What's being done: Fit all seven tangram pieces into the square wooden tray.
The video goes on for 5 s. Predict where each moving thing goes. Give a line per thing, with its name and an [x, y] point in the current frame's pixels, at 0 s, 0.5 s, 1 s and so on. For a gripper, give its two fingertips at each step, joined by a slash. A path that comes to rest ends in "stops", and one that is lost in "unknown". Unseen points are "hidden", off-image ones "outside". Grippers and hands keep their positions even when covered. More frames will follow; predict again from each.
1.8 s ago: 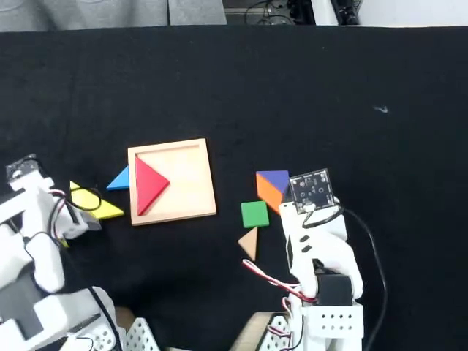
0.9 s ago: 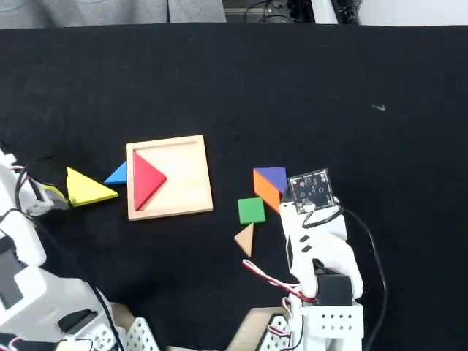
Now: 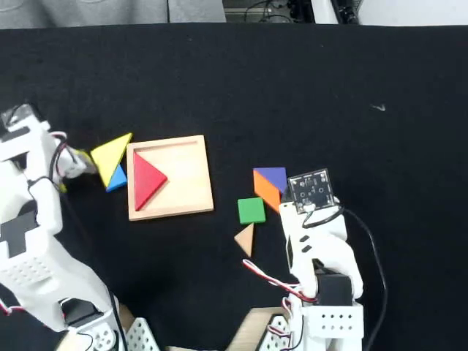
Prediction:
large yellow triangle: [110, 156] [110, 156] [110, 156] [109, 156] [107, 156] [105, 156] [103, 155] [108, 158] [125, 164] [124, 167] [118, 165]
small blue triangle: [117, 179] [117, 179] [117, 179] [117, 180] [117, 181] [117, 181] [117, 181] [120, 183] [134, 190] stops
square wooden tray: [169, 177] [169, 177] [169, 177] [169, 177] [169, 177] [169, 177] [169, 177] [172, 178] [185, 181] stops
large red triangle: [146, 180] [146, 180] [146, 180] [146, 180] [146, 180] [146, 180] [146, 180] [149, 180] [162, 182] stops
left gripper: [95, 170]/[64, 191] [110, 143]/[77, 158] [114, 148]/[80, 158] [115, 153]/[83, 161] [117, 158]/[85, 163] [117, 161]/[87, 165] [112, 159]/[86, 162] [112, 158]/[91, 160] [133, 162]/[107, 164] [140, 170]/[110, 169] [126, 164]/[109, 163]

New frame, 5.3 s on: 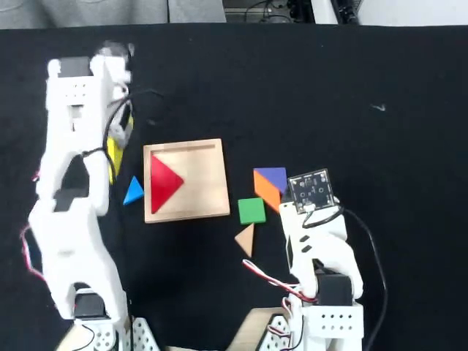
large yellow triangle: [111, 150] [186, 172] [197, 188] [192, 197] [197, 192] [197, 192] [197, 195] [198, 198] [198, 200] [196, 198] [193, 197]
left gripper: [121, 148]/[104, 148] [184, 179]/[186, 160] [194, 196]/[197, 176] [188, 203]/[192, 181] [196, 200]/[195, 179] [200, 202]/[197, 180] [200, 205]/[196, 183] [200, 208]/[196, 185] [200, 211]/[197, 187] [198, 212]/[194, 185] [193, 200]/[188, 180]
right gripper: [290, 186]/[298, 184] [303, 180]/[311, 179] [328, 173]/[335, 173] stops

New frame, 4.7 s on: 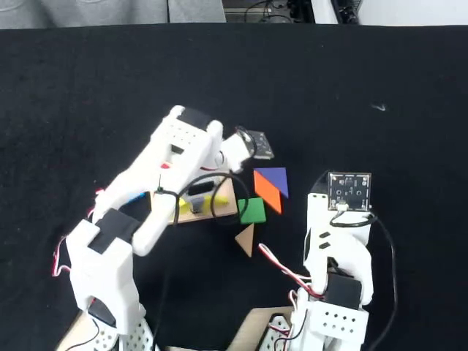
large yellow triangle: [195, 197] [192, 197] [192, 197] [193, 200] [193, 200] [193, 200] [193, 200] [193, 200] [193, 200] [185, 203] [178, 205]
square wooden tray: [191, 181] [191, 181] [191, 181] [191, 181] [191, 181] [191, 181] [191, 181] [191, 181] [191, 182] [184, 184] [178, 186]
large red triangle: [167, 184] [167, 184] [167, 184] [167, 184] [167, 184] [167, 184] [167, 184] [167, 184] [167, 184] [161, 186] [154, 186]
left gripper: [196, 213]/[192, 184] [191, 191]/[186, 178] [174, 167]/[170, 157] [186, 182]/[181, 172] [167, 168]/[160, 162] [119, 183]/[111, 182] [98, 204]/[91, 207] [97, 206]/[90, 210] [94, 204]/[86, 209] stops
right gripper: [326, 173]/[333, 173] [326, 173]/[333, 173] [326, 173]/[333, 173] [326, 173]/[333, 173] [325, 173]/[332, 173] [305, 186]/[312, 185] [286, 183]/[293, 180] [260, 162]/[268, 159] [238, 166]/[246, 162] [235, 164]/[242, 160] [248, 163]/[256, 158]

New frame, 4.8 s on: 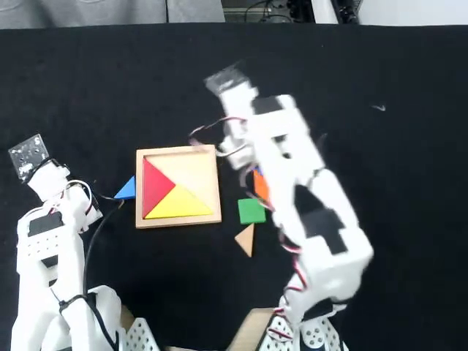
purple triangle: [276, 177] [276, 177] [276, 177] [276, 177] [276, 177] [275, 175] [263, 159] [205, 154] [201, 158] [197, 162] hidden
left gripper: [94, 204]/[86, 209] [94, 196]/[83, 207] [94, 190]/[80, 205] stops
right gripper: [239, 158]/[246, 154] [261, 170]/[271, 162] [277, 180]/[291, 169] [274, 182]/[288, 170] [271, 184]/[286, 171] [269, 182]/[282, 170] [257, 167]/[271, 154] [200, 163]/[214, 151] [195, 167]/[209, 155] [190, 171]/[203, 159] [184, 178]/[199, 164]

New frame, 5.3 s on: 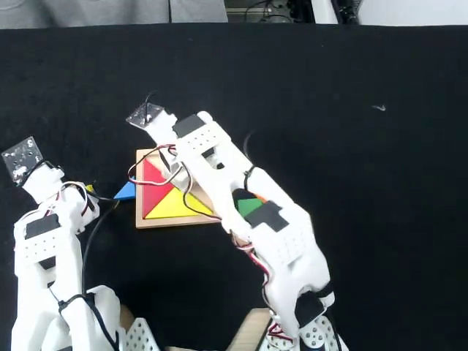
orange parallelogram: [264, 193] [264, 193] [264, 193] [264, 193] [264, 193] [264, 193] hidden [268, 195] [270, 188] [272, 176] [274, 162]
green square: [252, 211] [252, 211] [252, 211] [252, 211] [252, 211] [252, 211] [253, 212] [251, 214] [246, 215] stops
right gripper: [184, 183]/[199, 169] [194, 170]/[209, 156] [188, 175]/[204, 161] [199, 177]/[215, 163] [257, 177]/[274, 165] [256, 204]/[273, 191] [253, 209]/[272, 195] [258, 204]/[275, 193] [263, 194]/[278, 185] [265, 180]/[281, 173] [266, 164]/[283, 160]

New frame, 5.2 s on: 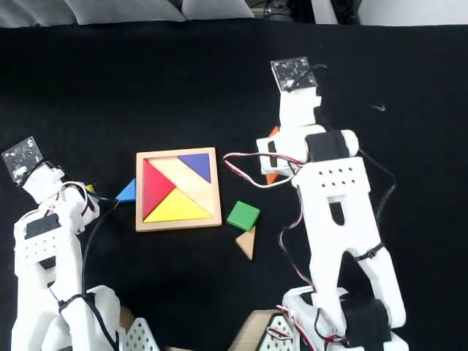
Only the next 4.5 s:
orange parallelogram: [274, 156] [280, 164] hidden hidden [285, 161] [295, 162] hidden hidden [270, 163] [270, 165]
right gripper: [267, 158]/[284, 155] [270, 168]/[289, 164] [268, 175]/[288, 168] [268, 177]/[287, 168] [276, 170]/[294, 163] [288, 167]/[305, 161] [277, 165]/[292, 155] [268, 161]/[286, 153] [260, 158]/[280, 152] [254, 165]/[275, 158]

